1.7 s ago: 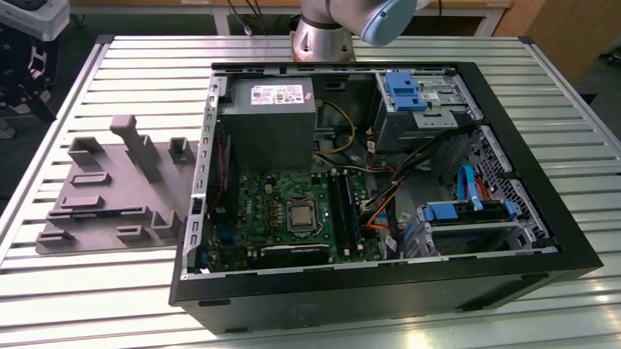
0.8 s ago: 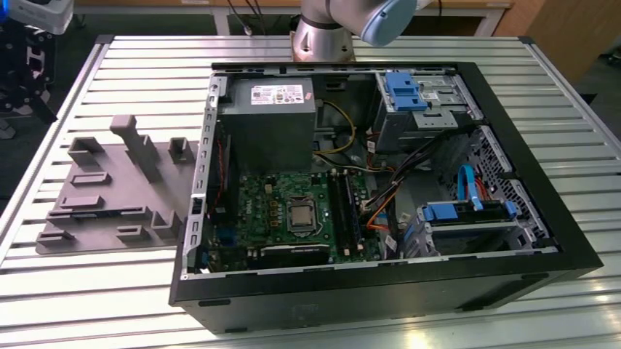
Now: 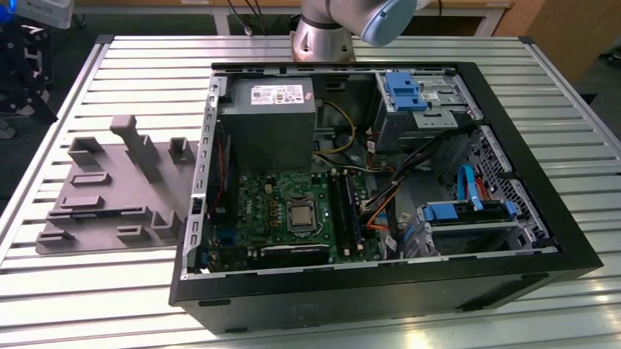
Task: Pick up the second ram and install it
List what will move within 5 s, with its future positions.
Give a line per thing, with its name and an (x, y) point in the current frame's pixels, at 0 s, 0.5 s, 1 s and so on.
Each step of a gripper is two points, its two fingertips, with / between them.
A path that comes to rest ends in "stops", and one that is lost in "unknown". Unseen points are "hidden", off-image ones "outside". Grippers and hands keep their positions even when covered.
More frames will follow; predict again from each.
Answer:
gripper: (50, 124)/(49, 124) (50, 124)/(49, 124) (50, 124)/(50, 125) (50, 126)/(49, 126) (50, 129)/(49, 129) (50, 129)/(44, 137) (52, 130)/(44, 143) (53, 134)/(45, 147) (50, 140)/(43, 153) (52, 148)/(45, 160) (52, 152)/(46, 165)

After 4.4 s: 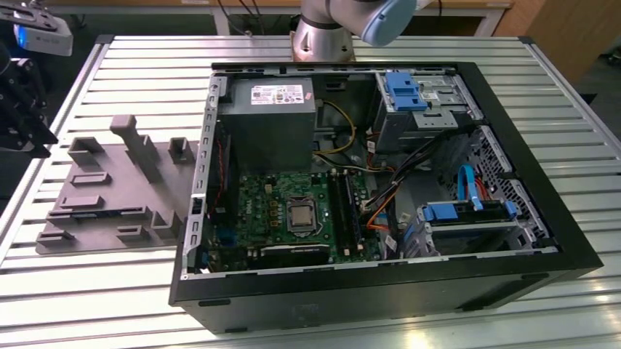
gripper: (51, 146)/(44, 159) (52, 152)/(46, 165) (52, 152)/(46, 165) (53, 150)/(44, 167) (55, 151)/(46, 169) (58, 155)/(49, 172) (61, 159)/(52, 176) (64, 164)/(56, 181) (67, 169)/(59, 186) stops

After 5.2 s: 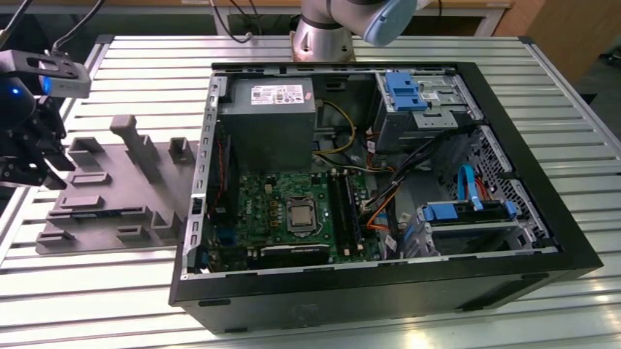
gripper: (69, 173)/(61, 190) (70, 177)/(63, 194) (73, 182)/(66, 199) (76, 186)/(68, 203) (77, 188)/(69, 205) (76, 190)/(69, 207) (77, 195)/(70, 212) (80, 198)/(73, 215) (84, 200)/(77, 217) (86, 203)/(80, 220) (87, 204)/(81, 221)

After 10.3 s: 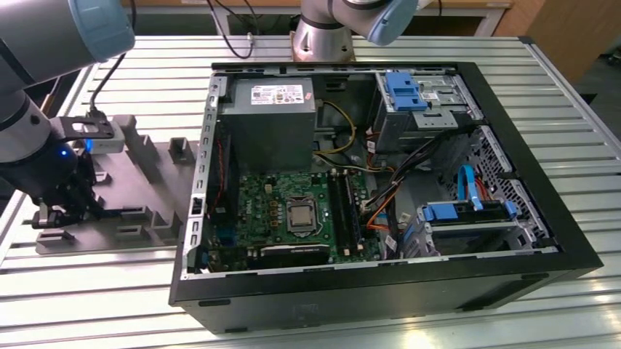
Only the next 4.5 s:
dark RAM stick: (98, 213) (98, 213) (98, 213) (98, 213) (98, 213) (95, 211) (93, 209) (91, 207) (86, 203) (83, 198)
gripper: (97, 214)/(95, 221) (97, 214)/(95, 221) (97, 215)/(95, 221) (97, 216)/(96, 219) (97, 217)/(96, 219) (96, 216)/(96, 219) (93, 213)/(92, 216) (89, 209)/(88, 211) (84, 205)/(83, 207) (80, 201)/(79, 203)

